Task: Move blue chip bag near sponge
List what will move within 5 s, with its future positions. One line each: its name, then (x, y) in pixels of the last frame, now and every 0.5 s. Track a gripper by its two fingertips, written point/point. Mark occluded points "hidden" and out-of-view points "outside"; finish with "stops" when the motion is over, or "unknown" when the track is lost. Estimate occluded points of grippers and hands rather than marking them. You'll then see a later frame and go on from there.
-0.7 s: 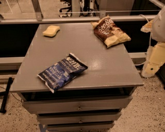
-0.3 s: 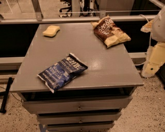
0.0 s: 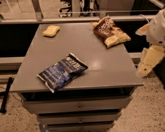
blue chip bag: (63, 72) (63, 72) (63, 72) (63, 72) (63, 72) (63, 72) (63, 72) (63, 72) (66, 70) (71, 67) (73, 64)
robot gripper: (139, 76)/(136, 33) (119, 76)/(119, 40) (107, 76)/(108, 44) (98, 75)/(101, 46) (89, 75)/(94, 49) (83, 76)/(88, 49) (79, 75)/(84, 55) (78, 71)/(81, 60) (82, 63)/(84, 60) (87, 59)/(88, 56) (89, 56)/(90, 54)

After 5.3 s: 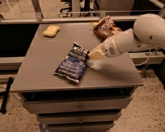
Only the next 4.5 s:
blue chip bag: (73, 63) (75, 51) (74, 41) (71, 36) (65, 35) (61, 35) (59, 35) (59, 35) (57, 35) (56, 35)
robot gripper: (88, 55)/(89, 53) (88, 43)/(89, 41) (86, 34)/(87, 32) (82, 29)/(83, 28) (75, 30)/(76, 28) (71, 30)/(72, 28) (68, 30)/(69, 29) (69, 31)/(70, 29) (66, 33)/(71, 29) (66, 36)/(75, 28)

